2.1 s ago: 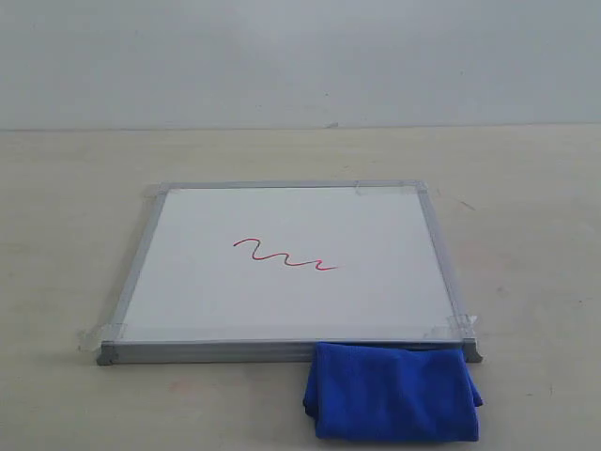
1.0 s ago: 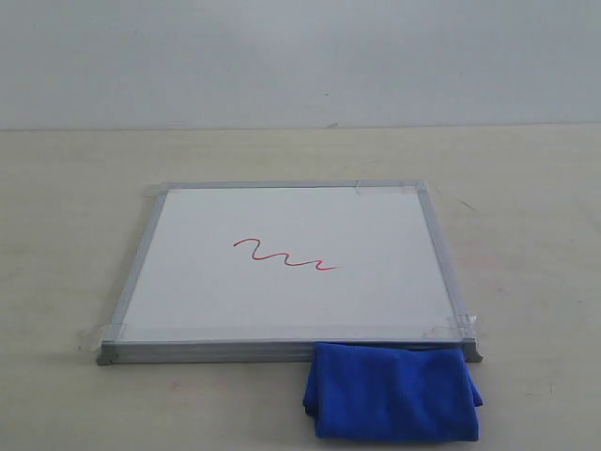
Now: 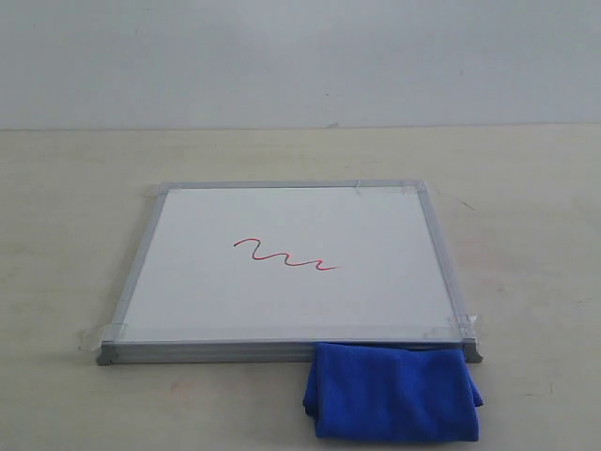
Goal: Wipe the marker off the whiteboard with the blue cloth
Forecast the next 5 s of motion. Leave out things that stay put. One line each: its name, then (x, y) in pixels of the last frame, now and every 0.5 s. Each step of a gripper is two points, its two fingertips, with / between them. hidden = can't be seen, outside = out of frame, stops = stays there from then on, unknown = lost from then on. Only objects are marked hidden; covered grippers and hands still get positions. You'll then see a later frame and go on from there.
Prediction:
blue cloth: (393, 392) (393, 392) (393, 392) (393, 392) (393, 392) (393, 392) (393, 392) (393, 392) (393, 391) (393, 390) (372, 312)
robot's right gripper: outside outside outside (591, 148)/(591, 148) (449, 284)/(449, 284) (385, 369)/(385, 369) (389, 416)/(376, 339) outside/(382, 377) outside/(372, 386) (375, 426)/(373, 396) (403, 418)/(402, 415)

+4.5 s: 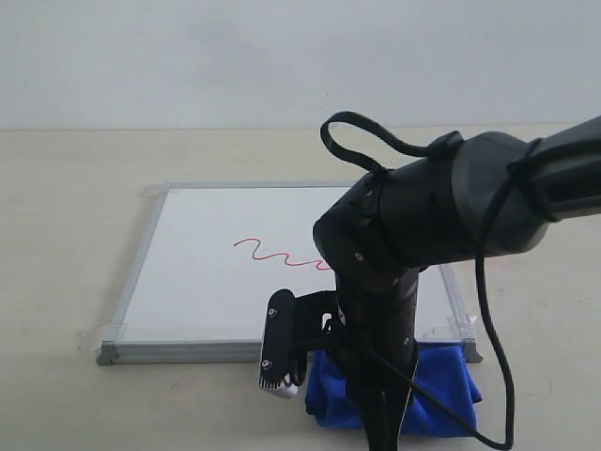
blue cloth: (393, 390) (372, 312) (345, 249) (304, 251) (313, 269) (371, 252) (278, 258) (306, 238) (268, 239) (240, 242) (269, 240)
robot's right gripper: (375, 426)/(373, 396) (403, 418)/(402, 415) (339, 224)/(340, 222) (281, 245)/(282, 244) (305, 268)/(306, 267) (370, 248)/(371, 247) (232, 266)/(233, 265) (242, 236)/(243, 236) (289, 221)/(290, 221) (208, 240)/(209, 239) (255, 230)/(256, 230)

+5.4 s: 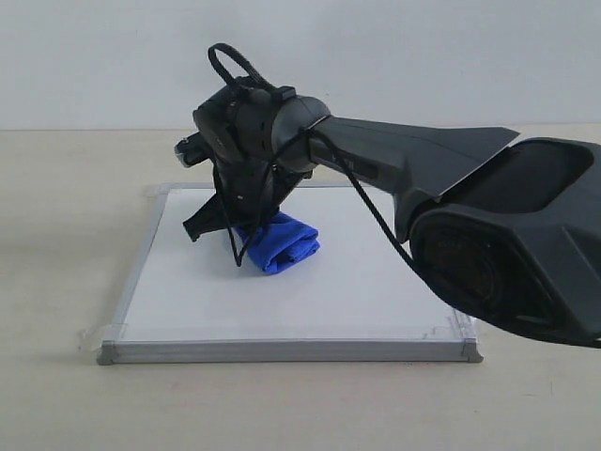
blue cloth: (275, 240) (358, 214) (476, 238) (522, 263) (499, 266) (499, 271) (496, 288) (495, 284) (497, 272) stops
robot's right gripper: (257, 231)/(258, 230) (334, 203)/(335, 203) (469, 203)/(471, 203) (512, 239)/(514, 239) (486, 239)/(487, 239) (483, 246)/(485, 246) (472, 272)/(473, 272) (449, 264)/(490, 265) (455, 209)/(491, 209) (519, 214)/(549, 208) (561, 215)/(561, 215)

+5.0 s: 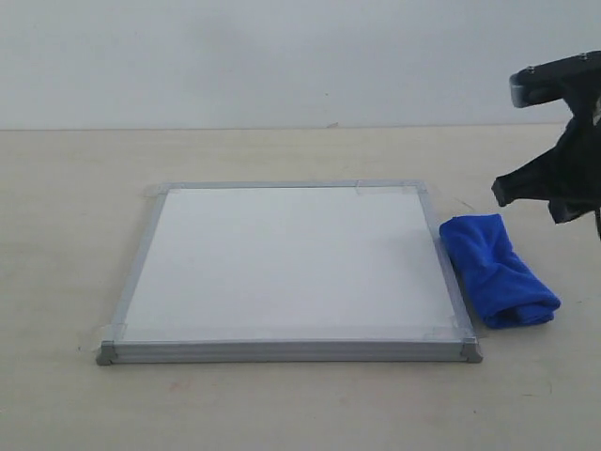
robot's right gripper: (561, 215)/(561, 215) (585, 188)/(585, 188) outside outside outside outside outside stops

